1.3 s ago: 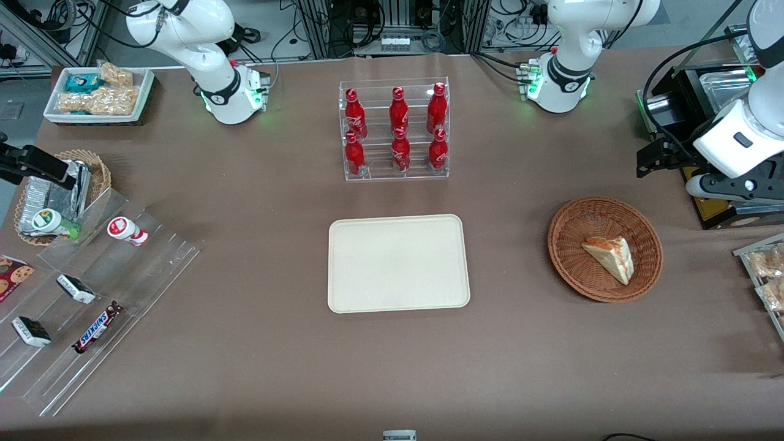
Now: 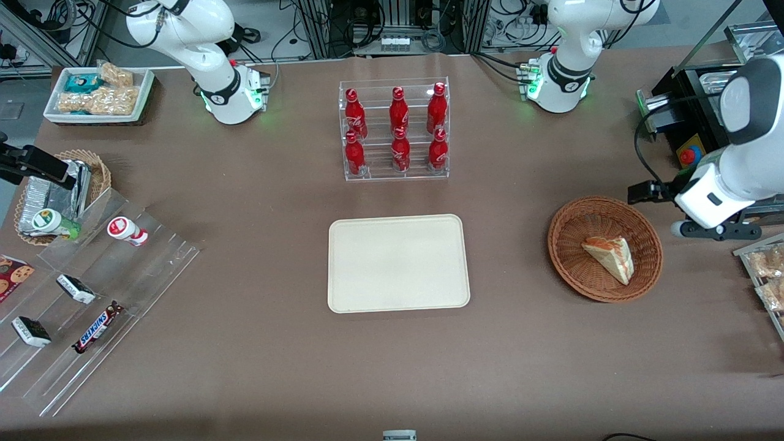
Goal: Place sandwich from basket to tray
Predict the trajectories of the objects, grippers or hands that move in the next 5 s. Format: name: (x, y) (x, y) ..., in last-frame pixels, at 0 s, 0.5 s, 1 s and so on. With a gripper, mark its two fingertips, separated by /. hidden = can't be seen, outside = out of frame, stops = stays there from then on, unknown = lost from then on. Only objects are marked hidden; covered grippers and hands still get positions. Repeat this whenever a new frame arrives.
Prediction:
triangular sandwich: (611, 257) (611, 257) (611, 257) (605, 259) (588, 263) (505, 258) (428, 260) (404, 262) (397, 262) stops
gripper: (631, 200)/(674, 202) (615, 223)/(652, 219) (613, 246)/(634, 223) (604, 256)/(616, 240) (602, 256)/(606, 251) (500, 243)/(505, 241) (421, 244)/(426, 244) (400, 248)/(405, 247) (387, 252)/(409, 249) (420, 233)/(459, 228) (527, 236)/(568, 231)

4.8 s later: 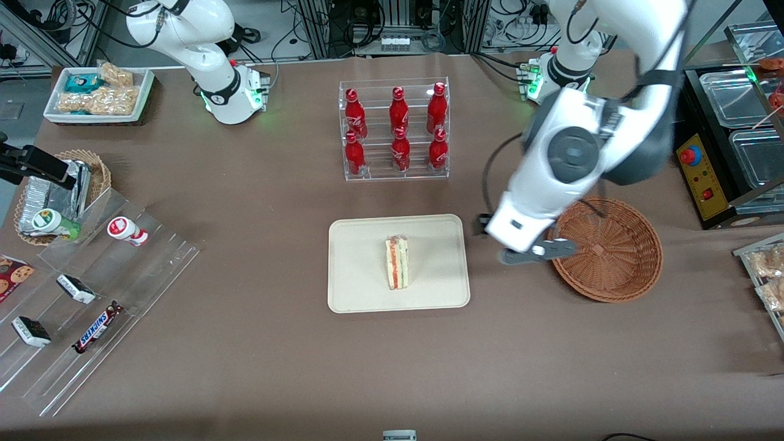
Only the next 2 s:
gripper: (481, 234)/(522, 228) (577, 226)/(619, 223) (639, 207)/(683, 207) (647, 204)/(696, 206) (630, 192)/(680, 197)

